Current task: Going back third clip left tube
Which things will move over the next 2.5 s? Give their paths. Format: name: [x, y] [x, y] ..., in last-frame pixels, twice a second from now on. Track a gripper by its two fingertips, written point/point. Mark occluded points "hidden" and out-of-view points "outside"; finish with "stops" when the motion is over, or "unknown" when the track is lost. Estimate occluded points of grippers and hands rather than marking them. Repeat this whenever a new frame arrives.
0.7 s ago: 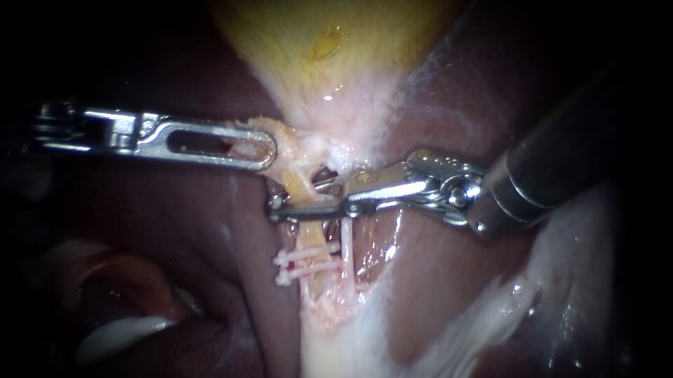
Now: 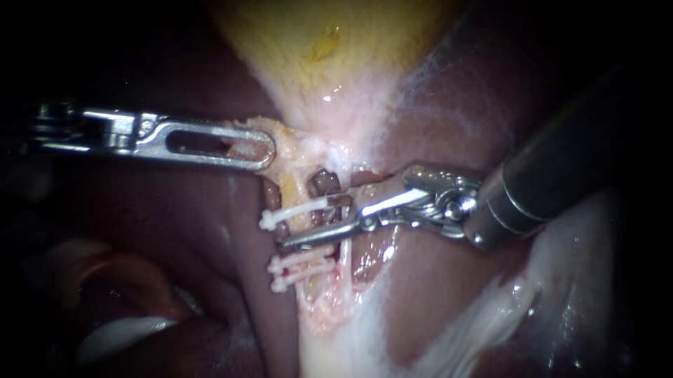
left gripper: [274, 150]/[270, 154] [272, 150]/[268, 154] [271, 150]/[266, 154] [270, 150]/[266, 154] [279, 154]/[275, 158] [288, 158]/[284, 162]
right gripper: [280, 246]/[305, 205] [298, 245]/[319, 196] [330, 250]/[333, 194] [382, 245]/[380, 184] [404, 241]/[403, 178] [415, 238]/[414, 174]

